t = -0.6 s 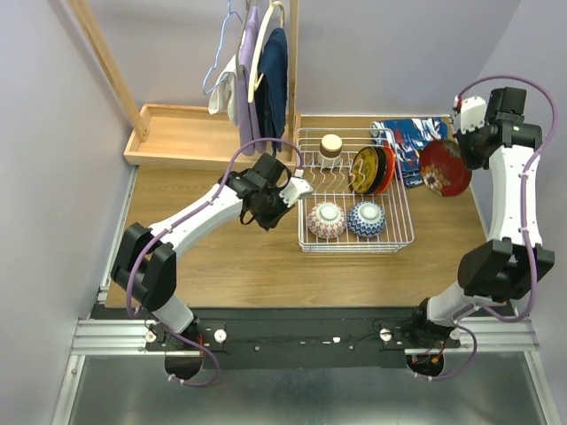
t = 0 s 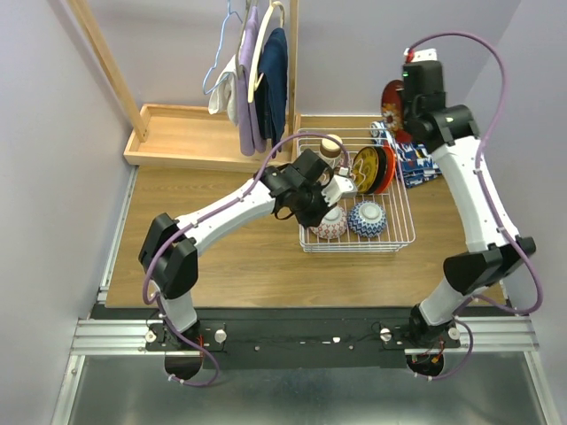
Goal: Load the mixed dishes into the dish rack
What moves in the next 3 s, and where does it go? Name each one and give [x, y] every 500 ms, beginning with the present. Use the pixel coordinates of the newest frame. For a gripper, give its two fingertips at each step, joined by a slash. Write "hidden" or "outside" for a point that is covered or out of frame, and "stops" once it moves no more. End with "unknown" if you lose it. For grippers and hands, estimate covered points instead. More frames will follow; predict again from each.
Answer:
red floral plate: [398, 112] [377, 129] [364, 146] [360, 161] [357, 169] stops
robot's left gripper: [318, 224]/[318, 224] [290, 203]/[297, 217] [261, 195]/[271, 207] [247, 199]/[259, 210] [244, 200]/[256, 210] [223, 192]/[247, 204] [184, 208]/[211, 209]
robot's right gripper: [424, 117]/[424, 117] [398, 134]/[398, 134] [382, 147]/[382, 147] [377, 158]/[377, 158] [357, 175]/[378, 174] [381, 144]/[414, 149] [429, 183]/[467, 190]

